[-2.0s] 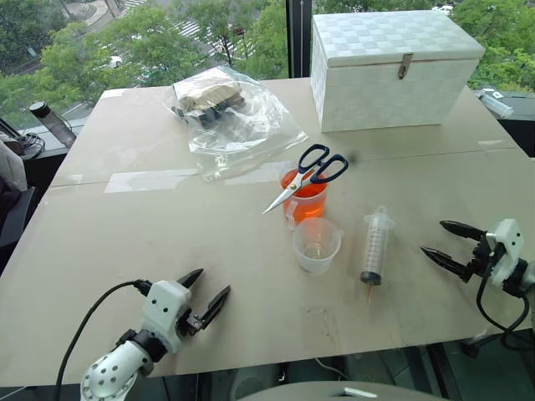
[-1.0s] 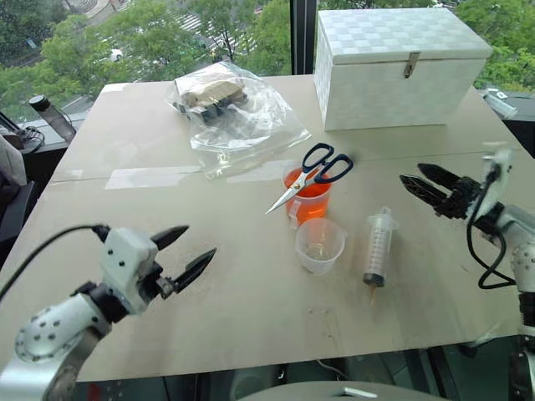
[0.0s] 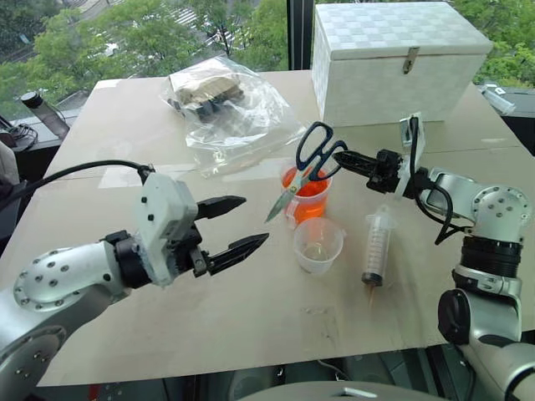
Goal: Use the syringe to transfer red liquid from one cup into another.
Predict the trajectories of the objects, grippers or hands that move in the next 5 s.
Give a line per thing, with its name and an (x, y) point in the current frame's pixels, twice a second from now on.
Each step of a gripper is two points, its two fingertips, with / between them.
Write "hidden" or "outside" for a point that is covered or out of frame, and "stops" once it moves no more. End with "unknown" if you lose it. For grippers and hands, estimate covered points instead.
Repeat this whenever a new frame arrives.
blue-handled scissors: (310, 167) (398, 122) (445, 175) (451, 191) stops
clear plastic syringe: (376, 249) (376, 249) (376, 249) (376, 249) (376, 249) (371, 246) (388, 237) (409, 223) (415, 192) (363, 81) (315, 91)
left gripper: (246, 200)/(269, 234) (282, 164)/(306, 202) (311, 155)/(332, 191) (297, 165)/(313, 201) (290, 170)/(306, 208) (288, 171)/(304, 208) (288, 170)/(304, 206) (289, 171)/(306, 208) (295, 156)/(313, 194) (262, 32)/(292, 68) (256, 4)/(287, 37)
right gripper: (335, 152)/(332, 156) (428, 119)/(424, 126) (479, 163)/(475, 167) (434, 207)/(427, 213) (387, 241)/(378, 248) (358, 232)/(352, 237) (371, 219)/(362, 228) (393, 206)/(382, 219) (401, 171)/(388, 190) (369, 33)/(345, 37) (328, 59)/(295, 69)

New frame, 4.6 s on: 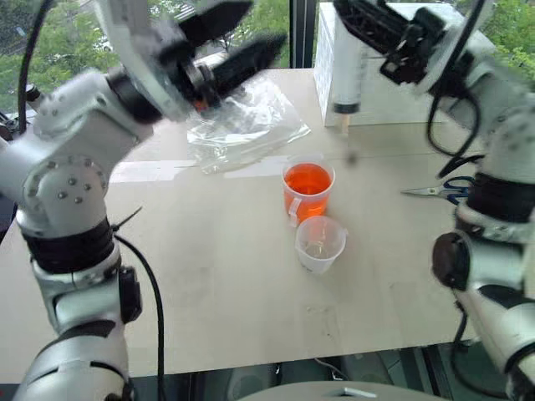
clear plastic syringe: (349, 55) (306, 100) (306, 128) (305, 133) (307, 134) (308, 127) (298, 136) (292, 142) (301, 79) (304, 107) (317, 93)
left gripper: (253, 2)/(287, 37) (257, 5)/(287, 37) (290, 61)/(311, 91) (315, 84)/(319, 91) (318, 84)/(322, 90) (322, 72)/(326, 79) (305, 32)/(326, 56) (286, 0)/(325, 9) (276, 0)/(309, 0) (261, 0)/(295, 0) (255, 0)/(290, 0)
right gripper: (361, 0)/(334, 1) (320, 74)/(286, 86) (316, 104)/(285, 119) (314, 112)/(285, 128) (316, 112)/(288, 127) (318, 109)/(288, 124) (307, 119)/(279, 136) (300, 125)/(273, 142) (316, 60)/(280, 70) (316, 93)/(285, 105) (331, 80)/(296, 90)

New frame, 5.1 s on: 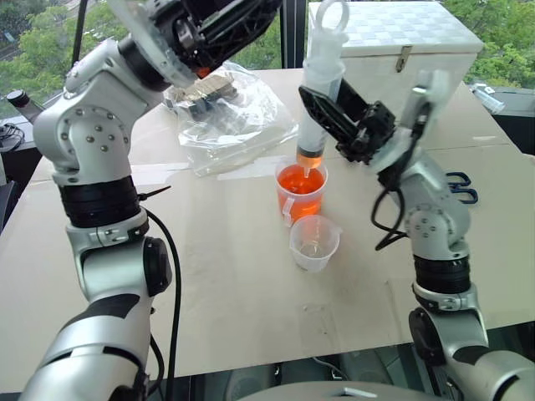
clear plastic syringe: (320, 90) (330, 157) (319, 172) (320, 180) (326, 183) (329, 185) (331, 186) (331, 182) (339, 172) (361, 165) (395, 217)
left gripper: (254, 0)/(289, 0) (322, 23)/(334, 75) (352, 70)/(359, 132) (344, 91)/(362, 148) (333, 108)/(358, 150) (332, 125)/(349, 143) (329, 135)/(343, 146) (327, 137)/(342, 151) (320, 130)/(338, 155) (273, 116)/(299, 145) (231, 187)/(258, 211)
right gripper: (334, 77)/(298, 87) (341, 143)/(309, 163) (329, 157)/(299, 181) (330, 162)/(301, 182) (337, 167)/(307, 183) (340, 169)/(310, 185) (342, 168)/(311, 184) (342, 161)/(312, 176) (354, 150)/(324, 163) (373, 145)/(344, 151) (388, 192)/(372, 205)

